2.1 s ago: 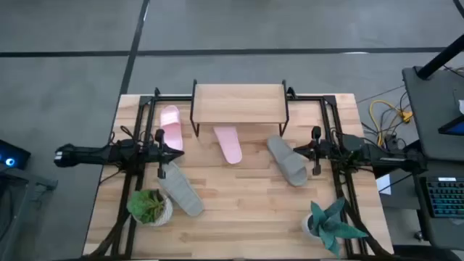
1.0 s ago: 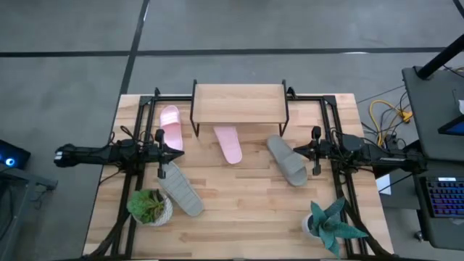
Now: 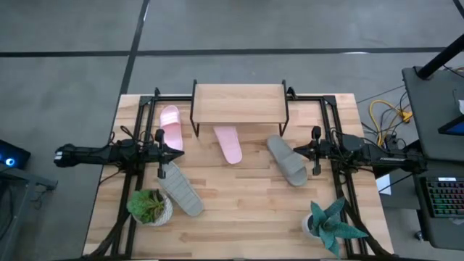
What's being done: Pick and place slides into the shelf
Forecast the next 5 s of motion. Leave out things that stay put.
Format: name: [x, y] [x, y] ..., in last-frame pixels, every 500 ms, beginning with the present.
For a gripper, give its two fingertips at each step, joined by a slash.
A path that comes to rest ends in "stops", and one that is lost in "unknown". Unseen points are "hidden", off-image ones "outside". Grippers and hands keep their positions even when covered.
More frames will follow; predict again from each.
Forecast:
robot's left gripper: [184, 154]/[184, 154] [184, 154]/[184, 154] [184, 154]/[184, 154] [184, 154]/[184, 154] [184, 152]/[184, 152] [182, 145]/[182, 146] [177, 137]/[178, 145] [180, 139]/[181, 146] stops
robot's right gripper: [293, 150]/[293, 150] [293, 150]/[293, 150] [293, 150]/[293, 150] [293, 150]/[293, 150] [294, 148]/[294, 148] [298, 141]/[298, 140] [294, 146]/[294, 139] [299, 162]/[297, 152] [293, 172]/[292, 162] [292, 181]/[290, 172] [291, 177]/[289, 168]

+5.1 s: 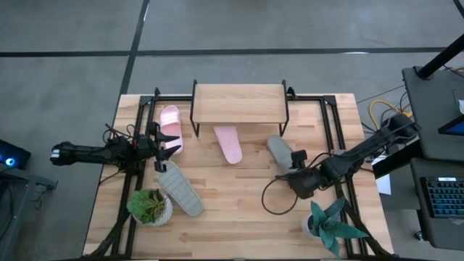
gray slide sandal: [287, 160] [287, 160] [286, 157] [285, 156] [278, 159] [260, 164] [250, 163] stops
robot's left gripper: [182, 140]/[183, 147] [183, 140]/[184, 148] [184, 141]/[185, 148] [184, 141]/[185, 148] [185, 142]/[186, 149] [185, 144]/[185, 152] [188, 150]/[187, 158] [199, 148]/[198, 163] [220, 149]/[218, 165] [227, 153]/[226, 163] [226, 160]/[226, 162]
robot's right gripper: [291, 177]/[289, 169] [291, 175]/[289, 167] [290, 169]/[289, 162] [291, 165]/[291, 164] [284, 165]/[284, 164] [276, 162]/[276, 162] [271, 160]/[271, 160] stops

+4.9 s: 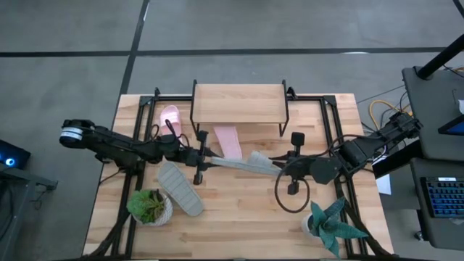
gray slide sandal: [248, 164] [243, 159] [231, 130] [238, 116] [249, 109] [260, 102] [268, 99] stops
robot's left gripper: [226, 160]/[226, 162] [220, 155]/[220, 156] [207, 135]/[207, 137] [212, 121]/[213, 123] [231, 117]/[231, 118] [246, 115]/[246, 116] [251, 113]/[251, 113] stops
robot's right gripper: [269, 160]/[269, 159] [271, 159]/[271, 154] [277, 142]/[280, 137] [273, 143]/[275, 137] [275, 121]/[278, 115] [276, 116]/[279, 110] [280, 108]/[285, 99] [275, 102]/[279, 93] [279, 94]/[283, 85] [280, 91]/[281, 89] [281, 90]/[281, 90]

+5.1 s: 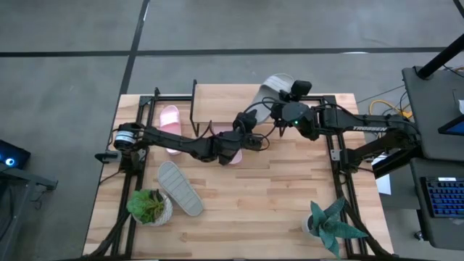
gray slide sandal: [271, 99] [273, 99] [267, 106] [256, 107] [247, 103] [244, 101] [244, 99] [244, 99] [243, 99] [243, 100] [221, 94]
robot's left gripper: [254, 111]/[253, 113] [250, 108]/[248, 114] [229, 104]/[231, 112] [223, 121]/[225, 131] [228, 125]/[230, 135] [234, 118]/[235, 126] [235, 116]/[237, 122] [236, 117]/[237, 121] [236, 116]/[237, 122] [236, 118]/[236, 119] [222, 113]/[222, 114]
robot's right gripper: [281, 90]/[281, 90] [282, 89]/[282, 89] [275, 94]/[275, 94] [262, 96]/[262, 96] [252, 91]/[252, 91] [251, 88]/[251, 88] [251, 87]/[251, 87] [251, 88]/[251, 88] [248, 90]/[248, 90] [249, 90]/[249, 90] [253, 85]/[257, 78]

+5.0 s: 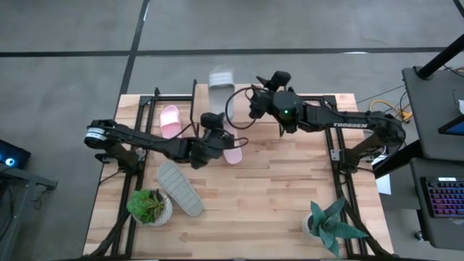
gray slide sandal: [221, 94] [215, 104] [212, 103] [210, 103] stops
robot's left gripper: [222, 113]/[222, 114] [216, 119]/[216, 120] [211, 117]/[212, 118] [211, 118]/[212, 122] [209, 123]/[210, 133] [205, 124]/[206, 135] [204, 100]/[207, 110] [208, 91]/[209, 101] [207, 90]/[208, 95] [206, 91]/[206, 91] [205, 90]/[205, 90]
robot's right gripper: [253, 85]/[257, 78] [260, 85]/[265, 77] [259, 86]/[265, 78] [260, 87]/[265, 79] [260, 87]/[265, 79] [260, 88]/[265, 80] stops

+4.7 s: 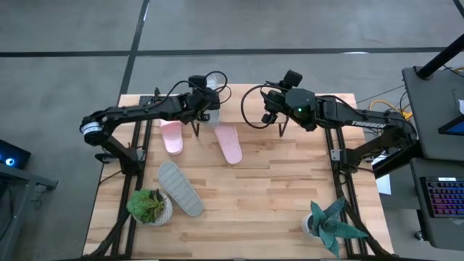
robot's left gripper: [205, 90]/[205, 90] [204, 90]/[204, 90] [200, 88]/[200, 88] [201, 89]/[201, 89] [200, 89]/[200, 92] [201, 86]/[201, 94] [205, 90]/[207, 99] [200, 115]/[202, 125] [182, 132]/[185, 140] [177, 130]/[180, 137] [161, 146]/[166, 153]
robot's right gripper: [261, 91]/[266, 82] [261, 91]/[266, 82] [261, 91]/[266, 82] [261, 91]/[266, 82] [261, 91]/[266, 82] [261, 91]/[266, 82] [261, 91]/[266, 82] [261, 91]/[266, 82] [259, 97]/[264, 89] [246, 140]/[245, 132] [246, 149]/[245, 142]

